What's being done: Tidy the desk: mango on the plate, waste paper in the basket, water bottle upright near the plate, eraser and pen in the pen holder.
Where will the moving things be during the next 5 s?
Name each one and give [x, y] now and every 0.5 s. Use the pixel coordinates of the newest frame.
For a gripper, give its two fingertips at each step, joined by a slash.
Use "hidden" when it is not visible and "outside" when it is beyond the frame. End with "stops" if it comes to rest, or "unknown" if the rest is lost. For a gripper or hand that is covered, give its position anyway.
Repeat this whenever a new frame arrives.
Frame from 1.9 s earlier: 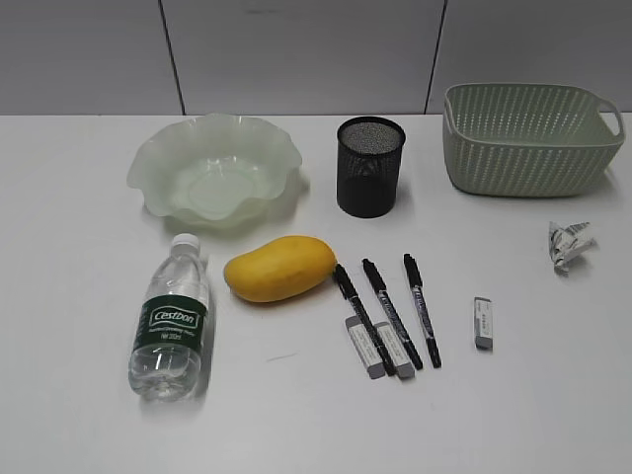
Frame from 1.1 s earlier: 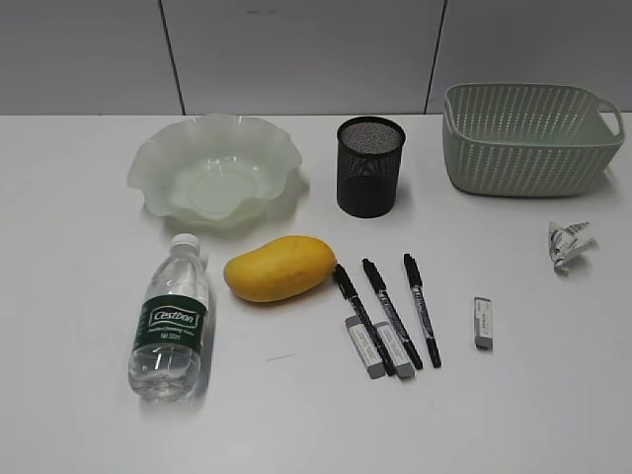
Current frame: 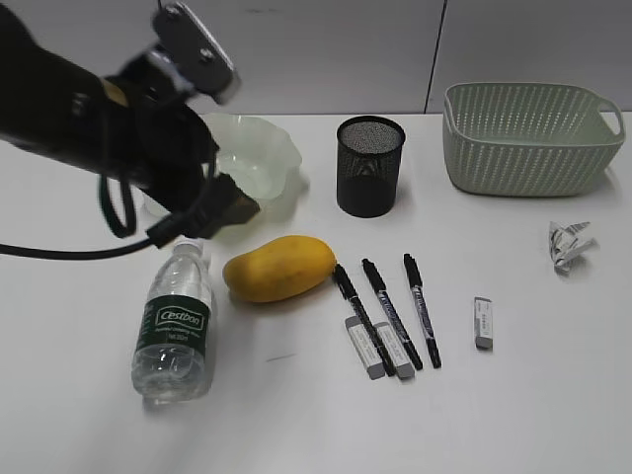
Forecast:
yellow mango: [279, 269] [279, 271] [254, 176] [219, 121] [232, 177] [234, 184] stops
crumpled paper: [570, 245] [570, 245] [570, 245] [570, 245] [570, 245] [570, 245] [570, 245] [570, 245] [570, 245] [576, 199] [553, 131]
robot's left gripper: [212, 155]/[245, 209] [279, 238]/[298, 291] [283, 195]/[307, 239] [208, 117]/[246, 142] [212, 129]/[252, 155] [139, 44]/[175, 60] outside stops
robot's right gripper: outside outside outside outside outside outside outside outside [569, 246]/[630, 254] [610, 226]/[611, 226] [598, 83]/[622, 83]

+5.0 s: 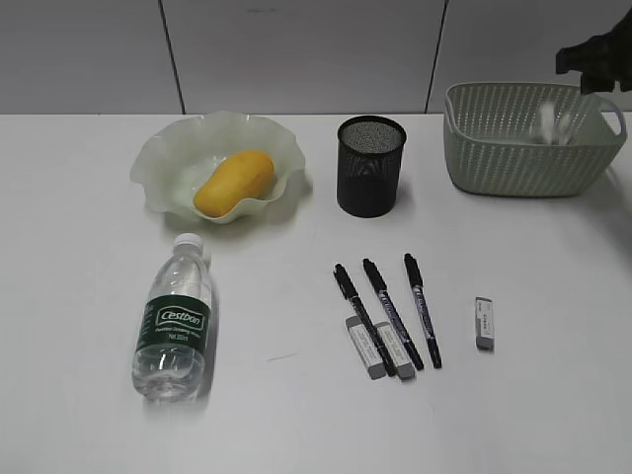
crumpled paper: [551, 125] [555, 138] [558, 151] stops
water bottle with green label: [174, 320] [174, 320] [174, 320] [170, 317] [166, 313] [137, 252] [140, 221] [157, 233] stops
robot's left gripper: outside outside outside [74, 251]/[129, 259] [161, 277]/[203, 281] [133, 169]/[166, 181] [135, 204]/[162, 216] [95, 137]/[146, 161] outside stops
robot's right gripper: [594, 88]/[629, 87] outside outside outside outside outside outside outside outside outside [449, 279]/[493, 271]

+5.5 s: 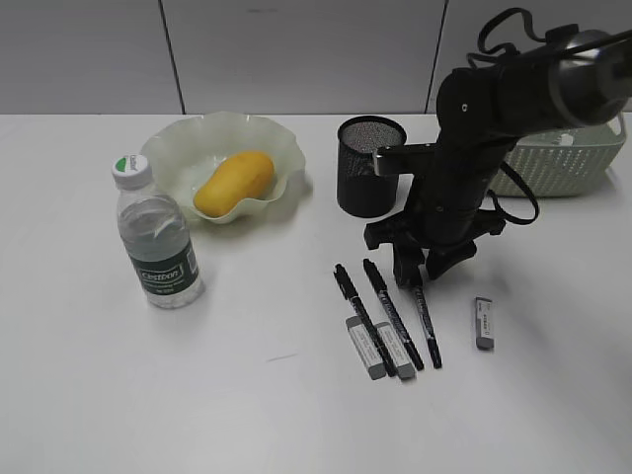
black marker pen: [422, 310] [408, 265] [390, 212] [371, 159] [376, 155] [382, 159] stops
grey eraser with white sleeve: [365, 347] [365, 347] [365, 347] [365, 347] [365, 347] [365, 347] [365, 347] [365, 347] [365, 347] [365, 347] [317, 347]
robot's left gripper: outside outside outside outside outside outside outside [279, 149]/[321, 168] [323, 256]/[358, 264] [331, 282]/[365, 283] [352, 278]/[362, 278]
robot's right gripper: [398, 283]/[429, 280] [405, 235]/[417, 234] outside [367, 97]/[392, 92] [461, 135]/[503, 125] outside stops

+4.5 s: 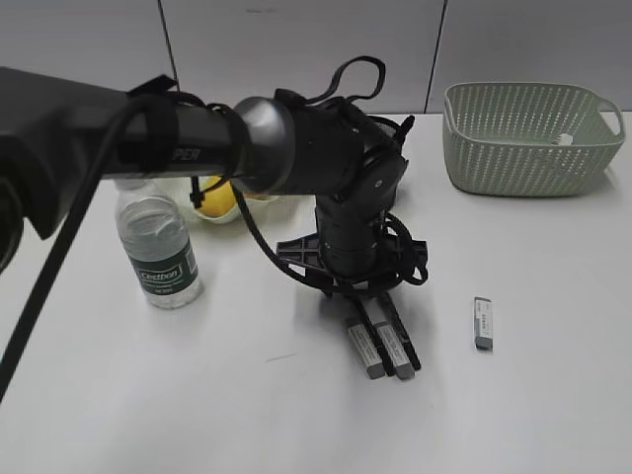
black marker pen: [366, 319] [361, 305] [398, 39] [372, 69] [389, 84] [382, 131] [375, 150] [376, 155] stops
grey eraser with white sleeve: [365, 347] [317, 347] stops
robot's left gripper: [332, 283]/[366, 283] [354, 277]/[363, 276] outside [386, 41]/[394, 44] [402, 65]/[410, 68] [390, 54]/[422, 65] outside outside outside stops
robot's right gripper: outside outside outside outside outside outside outside outside outside outside [487, 238]/[536, 229]

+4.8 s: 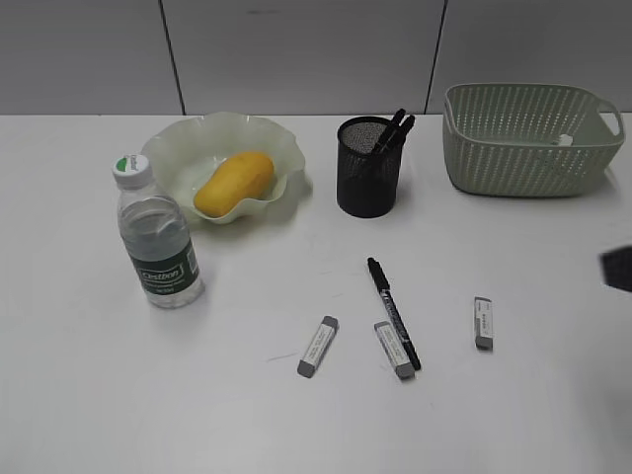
black marker pen: [394, 313] [394, 313] [391, 286] [377, 173] [363, 59] [364, 142] [360, 152] stops
robot's left gripper: outside outside outside outside outside outside outside outside outside [264, 216]/[283, 237] [320, 285]/[358, 312]
robot's right gripper: [614, 272]/outside [401, 266]/[444, 255] [375, 298]/[407, 291] [380, 213]/[390, 211] [361, 44]/[372, 41] [356, 66]/[401, 61] [539, 246]/[580, 228] outside stops

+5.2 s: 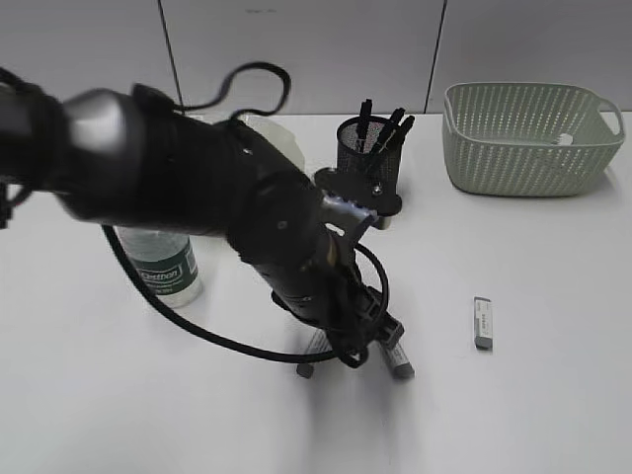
grey eraser with white sleeve: [317, 347] [317, 347] hidden [375, 120] [369, 148] [366, 169] stops
robot's left gripper: [328, 308]/[362, 331] [320, 323]/[346, 342] [401, 186]/[412, 192] [395, 53]/[406, 57] [374, 96]/[400, 108] [242, 38]/[266, 48] outside outside stops
robot's right gripper: outside outside outside outside outside outside outside outside outside [509, 287]/[561, 275] [472, 331]/[518, 328]

